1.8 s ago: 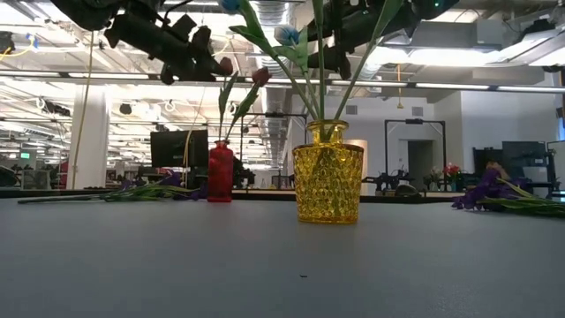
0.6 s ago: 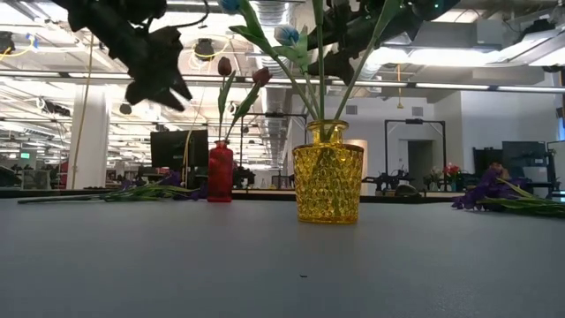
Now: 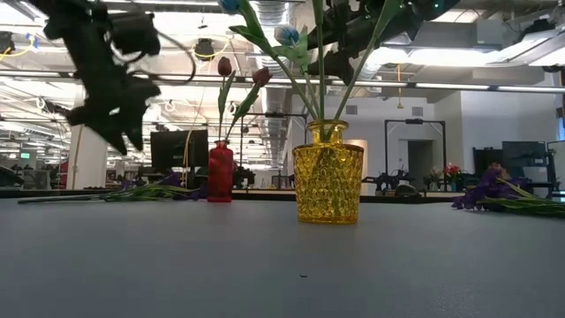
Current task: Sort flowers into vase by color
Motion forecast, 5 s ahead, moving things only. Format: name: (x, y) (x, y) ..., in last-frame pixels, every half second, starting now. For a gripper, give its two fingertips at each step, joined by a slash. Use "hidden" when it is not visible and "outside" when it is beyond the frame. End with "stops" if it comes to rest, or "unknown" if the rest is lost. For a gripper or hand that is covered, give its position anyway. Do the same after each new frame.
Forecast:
purple flower sprig: (132, 192) (132, 192) (132, 192) (132, 192) (147, 151) (164, 101) (183, 56) (204, 35) (219, 30) (230, 36) (236, 42)
robot's left gripper: (127, 153)/(140, 150) (96, 179)/(112, 179) (109, 177)/(124, 176) (100, 197)/(115, 198) (99, 205)/(102, 205) (142, 154)/(142, 154) (179, 60)/(179, 60) (211, 20)/(211, 20) (222, 29)/(222, 29) (232, 39)/(232, 38) (238, 54)/(238, 54)

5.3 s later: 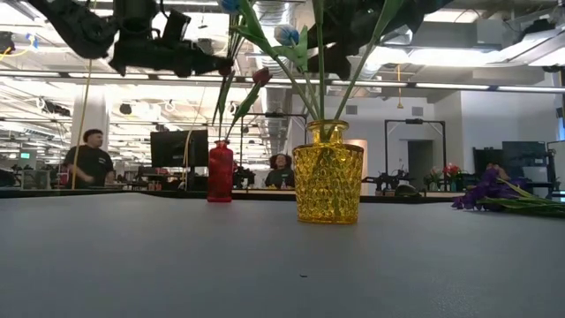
purple flower sprig: (235, 46) (242, 53) (248, 58) (250, 62) (250, 64) (250, 66) (249, 71) (249, 79) (247, 86) (246, 93) (244, 97)
robot's left gripper: (233, 62)/(233, 62) (240, 74)/(240, 74) (238, 79)/(238, 79) (239, 76)/(239, 76) (240, 79)/(240, 79) (242, 91)/(242, 91) (237, 97)/(237, 97) (241, 102)/(241, 102) (236, 112)/(236, 112) (236, 125)/(236, 125) (233, 130)/(233, 130)

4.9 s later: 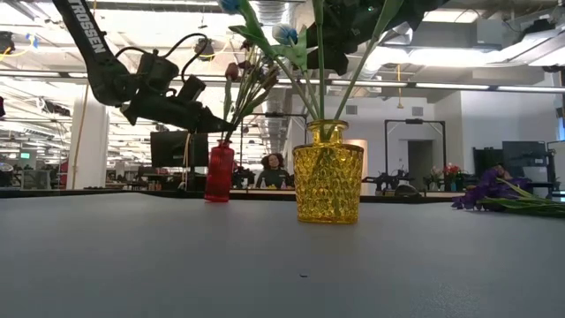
purple flower sprig: (245, 96) (240, 99) (235, 99) (231, 100) (230, 100) stops
red tulip with broad leaf: (247, 111) (243, 110) (240, 110) stops
robot's left gripper: (235, 128)/(235, 128) (230, 130)/(230, 130) (230, 131)/(230, 130) (225, 127)/(226, 126) (220, 131)/(221, 129) (219, 132)/(219, 130) (214, 132)/(213, 130) (203, 130)/(202, 128) (175, 130)/(173, 126) (163, 86)/(163, 84) (169, 66)/(169, 62)
robot's right gripper: (293, 48)/(295, 67) (293, 49)/(296, 68) (293, 49)/(296, 68) (293, 49)/(296, 67) (293, 49)/(296, 68) (293, 49)/(296, 68) (294, 52)/(298, 71) (297, 60)/(304, 80) (325, 97)/(340, 117) (386, 117)/(410, 129) (500, 173)/(530, 170)

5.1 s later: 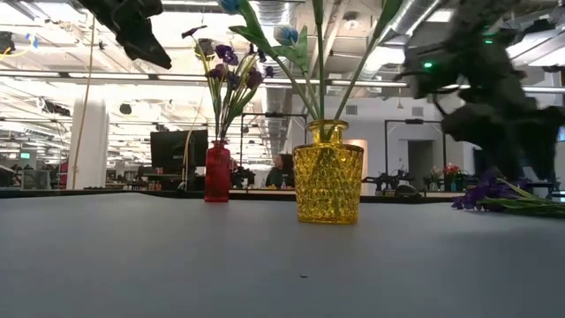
dense purple flower bunch: (516, 198) (516, 200) (506, 202) (423, 163) (325, 56) (301, 48) (290, 52) (280, 56) (273, 57) (266, 58) (259, 64)
robot's left gripper: (169, 66)/(169, 62) (172, 63)/(173, 57) (172, 63)/(174, 56) (169, 65)/(171, 58) (156, 91)/(162, 82) (159, 119)/(166, 113) (184, 127)/(189, 123) (196, 149)/(203, 146) (211, 158)/(219, 156) (215, 157)/(222, 156) (217, 157)/(223, 156)
robot's right gripper: (519, 179)/(552, 175) (520, 203)/(561, 202) (532, 220)/(558, 216) (409, 176)/(412, 177) (325, 63)/(325, 64) (300, 40)/(300, 41) (284, 51)/(284, 52) (274, 57)/(274, 58) (270, 59)/(271, 60) (264, 53)/(264, 54) (258, 62)/(258, 63)

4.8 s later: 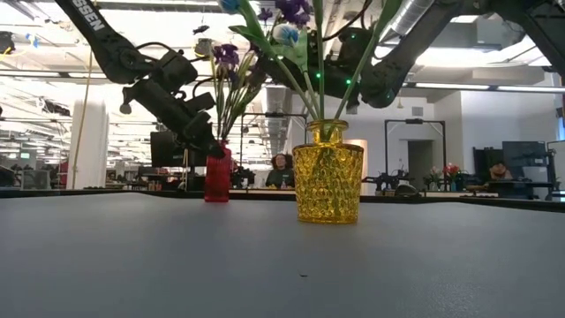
purple flower sprig: (227, 100) (228, 100) (229, 100) (228, 100) (227, 100) (225, 100) (231, 100) (244, 116) (264, 173) (263, 191) (259, 191)
dense purple flower bunch: (261, 62) (256, 66) (246, 71) (240, 83) (234, 95) (229, 102) (235, 101) (248, 116) (269, 173) (268, 191) (266, 191)
red glass vase: (217, 172) (217, 172) (217, 172) (217, 172) (217, 172) (217, 172) (213, 164) (203, 167) (198, 186) (183, 189) (176, 189)
red tulip: (219, 110) (220, 109) (221, 109) (220, 109) (220, 109) (219, 109) (227, 106) (240, 118) (259, 173) (255, 190) (251, 190)
red tulip with broad leaf: (237, 110) (236, 109) (233, 108) (231, 108) (230, 108) (228, 109) (235, 107) (246, 121) (262, 177) (259, 194) (254, 194)
robot's left gripper: (217, 157)/(223, 156) (215, 158)/(222, 157) (214, 159)/(220, 159) (213, 159)/(220, 159) (213, 159)/(219, 159) (212, 159)/(219, 159) (212, 160)/(219, 160) (210, 135)/(217, 135) (199, 189)/(201, 189) (192, 184)/(194, 182) (196, 183)/(199, 183)
robot's right gripper: (258, 64)/(258, 64) (253, 70)/(253, 70) (242, 75)/(243, 76) (231, 91)/(232, 92) (227, 105)/(228, 106) (224, 100)/(229, 104) (239, 95)/(246, 104) (254, 80)/(260, 89) (256, 92)/(261, 104) (255, 77)/(260, 92) (261, 64)/(266, 80)

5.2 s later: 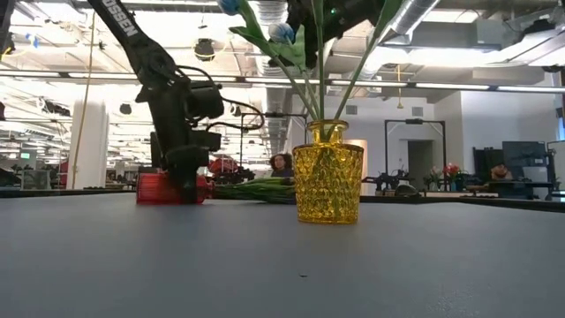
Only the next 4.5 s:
purple flower sprig: (259, 191) (265, 188) (283, 121) (274, 91) (258, 70) (242, 49) (244, 48) (246, 46) (245, 48) (246, 51)
dense purple flower bunch: (265, 191) (271, 188) (289, 121) (279, 91) (263, 71) (247, 50) (249, 48) (250, 46) (250, 48) (252, 51)
red glass vase: (175, 189) (183, 187) (214, 145) (218, 130) (216, 122) (213, 114) (215, 112) (217, 110) (221, 115) (234, 119)
red tulip: (250, 190) (257, 187) (276, 121) (267, 93) (251, 74) (235, 55) (237, 53) (239, 51) (238, 54) (240, 57)
red tulip with broad leaf: (253, 194) (260, 192) (280, 126) (273, 97) (260, 78) (246, 58) (248, 56) (250, 55) (250, 57) (253, 60)
robot's left gripper: (189, 202)/(193, 204) (198, 198)/(202, 200) (235, 148)/(241, 146) (226, 108)/(233, 99) (227, 107)/(233, 97) (229, 109)/(235, 99) (231, 107)/(237, 97) (234, 101)/(240, 90) (232, 103)/(240, 92) (200, 131)/(210, 124)
robot's right gripper: (265, 50)/(270, 67) (274, 38)/(278, 57) (295, 16)/(298, 37) (294, 34)/(296, 54) (240, 59)/(244, 83) (222, 63)/(228, 85) (218, 73)/(229, 91) (218, 75)/(229, 92) (220, 80)/(227, 89) (228, 86)/(234, 92)

